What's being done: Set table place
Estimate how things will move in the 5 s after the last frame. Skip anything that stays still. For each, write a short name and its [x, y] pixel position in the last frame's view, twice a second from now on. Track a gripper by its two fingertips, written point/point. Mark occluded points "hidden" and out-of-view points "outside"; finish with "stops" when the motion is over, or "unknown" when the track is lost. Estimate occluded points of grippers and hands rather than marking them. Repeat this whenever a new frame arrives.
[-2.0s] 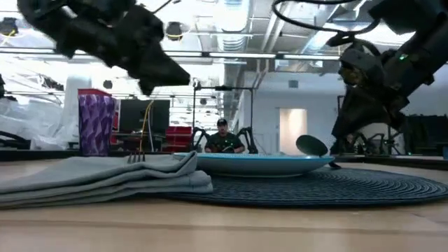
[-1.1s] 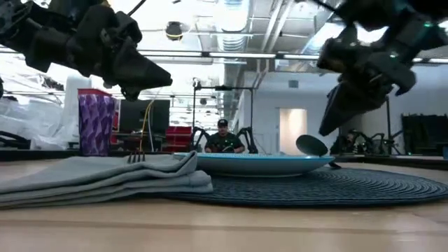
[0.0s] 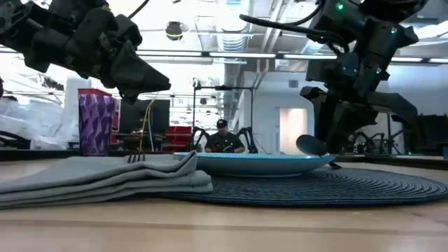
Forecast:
silver spoon: [318, 150] [317, 150] [319, 143] [324, 134] [328, 141] [332, 155] [337, 169] [337, 171] [338, 171] [343, 172] [355, 174]
dark round woven placemat: [287, 187] [284, 187] [280, 187] [277, 187] [267, 187] [255, 188] [243, 188] [242, 188] [238, 189] [228, 191] [231, 195]
blue-rimmed plate: [253, 164] [249, 164] [246, 164] [243, 164] [236, 164] [228, 163] [219, 163] [218, 163] [217, 163] [213, 164] [219, 165]
folded grey napkin: [104, 180] [101, 180] [99, 181] [97, 181] [91, 180] [83, 179] [74, 179] [74, 178] [71, 178] [63, 176] [61, 174]
silver fork: [136, 159] [131, 159] [127, 159] [124, 159] [116, 159] [106, 158] [96, 158] [94, 158] [94, 158] [93, 158] [102, 158]
left gripper: [169, 80]/[170, 87] [168, 83]/[170, 90] [168, 84]/[169, 91] [168, 85]/[169, 92] [166, 87]/[167, 94] [164, 90]/[165, 97] [162, 93]/[163, 100] stops
right gripper: [332, 153]/[319, 144] [332, 163]/[324, 156] [329, 158]/[324, 153] [325, 145]/[321, 142] [323, 147]/[319, 144] [322, 154]/[317, 152] [321, 162]/[315, 159] [307, 159]/[302, 156] [322, 161]/[317, 159] [332, 171]/[327, 169] [347, 170]/[341, 168]

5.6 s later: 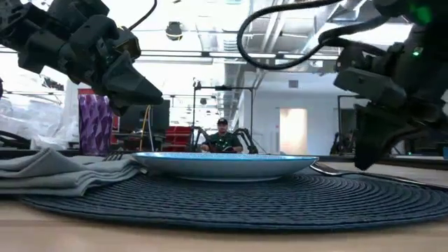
silver spoon: [370, 176] [368, 176] [366, 175] [347, 172] [321, 169] [321, 169] [321, 169] [337, 172] stops
right gripper: [363, 170]/[357, 167] [349, 170]/[343, 166] [335, 169]/[330, 166] [333, 169]/[328, 165] [334, 160]/[329, 157] [319, 153]/[313, 150] [316, 167]/[311, 165] [328, 178]/[322, 174] [335, 148]/[329, 145] [327, 117]/[321, 114] [360, 144]/[354, 141]

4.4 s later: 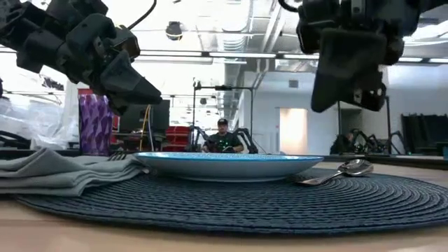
silver spoon: [339, 172] [339, 172] [349, 170] [382, 165] [354, 172] [354, 172] [355, 173] [358, 174] [368, 175] [382, 177] [387, 178]
left gripper: [160, 94]/[161, 101] [158, 92]/[159, 99] [153, 84]/[155, 93] [147, 79]/[150, 88] [148, 79]/[150, 89] [148, 79]/[150, 89] stops
right gripper: [318, 112]/[313, 109] [359, 139]/[353, 135] [364, 163]/[357, 160] [364, 170]/[358, 166] [352, 155]/[346, 152] [339, 160]/[332, 157] [345, 179]/[338, 175] [354, 177]/[347, 173] [366, 172]/[359, 168] [388, 144]/[382, 141] outside

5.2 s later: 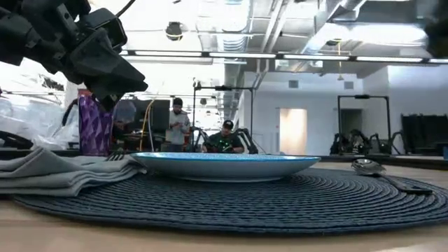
right gripper: outside [445, 150]/[440, 145] [407, 156]/[401, 152] [383, 160]/[377, 157] [368, 163]/[362, 160] [358, 165]/[353, 162] [357, 164]/[351, 161] [355, 162]/[349, 160] [361, 163]/[355, 160] [360, 163]/[354, 160] [358, 168]/[352, 163]

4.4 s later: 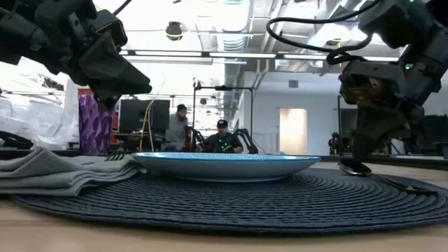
silver spoon: [382, 178] [382, 177] [382, 177] [375, 177] stops
left gripper: [149, 80]/[151, 90] [148, 82]/[151, 91] [148, 84]/[150, 92] [148, 84]/[150, 92] [147, 84]/[150, 92] [146, 84]/[149, 92] [147, 80]/[149, 89] [149, 71]/[152, 80] [157, 55]/[160, 65] [156, 74]/[159, 84] [157, 72]/[160, 82]
right gripper: [360, 162]/[354, 160] [359, 167]/[352, 163] [357, 171]/[350, 166] [348, 161]/[342, 157] [421, 159]/[415, 155] outside outside outside outside outside outside

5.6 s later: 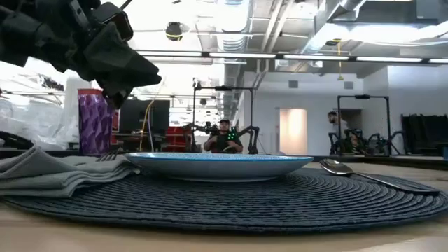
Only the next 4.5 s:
silver table knife: hidden [430, 174] [427, 178] [427, 178] [427, 178] [421, 177] [409, 171] [410, 176] stops

